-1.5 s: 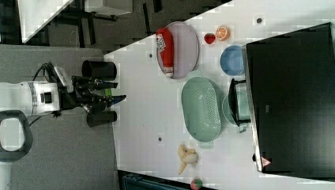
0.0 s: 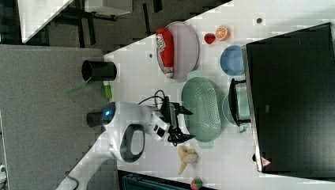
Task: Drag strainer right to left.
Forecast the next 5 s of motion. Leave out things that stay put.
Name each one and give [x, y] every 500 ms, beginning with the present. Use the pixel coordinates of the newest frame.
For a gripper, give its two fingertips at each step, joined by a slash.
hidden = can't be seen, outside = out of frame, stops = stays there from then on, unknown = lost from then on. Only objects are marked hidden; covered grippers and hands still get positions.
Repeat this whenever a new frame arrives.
green oval strainer: [202, 109] [202, 109] [196, 112] [189, 115] [182, 119] [172, 120] [162, 120] [151, 120] [145, 120] [141, 120] [140, 120]
black robot gripper: [193, 113]/[196, 136] [198, 101]/[201, 123] [194, 101]/[197, 122] [186, 105]/[189, 126] [178, 110]/[180, 130] [168, 110]/[171, 130] [158, 109]/[161, 130] [147, 108]/[151, 130] [143, 109]/[145, 128] [141, 112]/[143, 128] [141, 115]/[143, 131]

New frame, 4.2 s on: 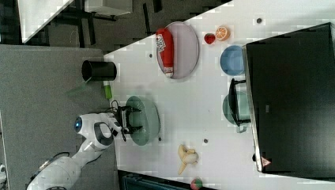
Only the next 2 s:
black robot gripper: [141, 110]/[142, 127] [141, 113]/[143, 130] [136, 112]/[139, 130] [113, 98]/[120, 124] [102, 91]/[111, 121]

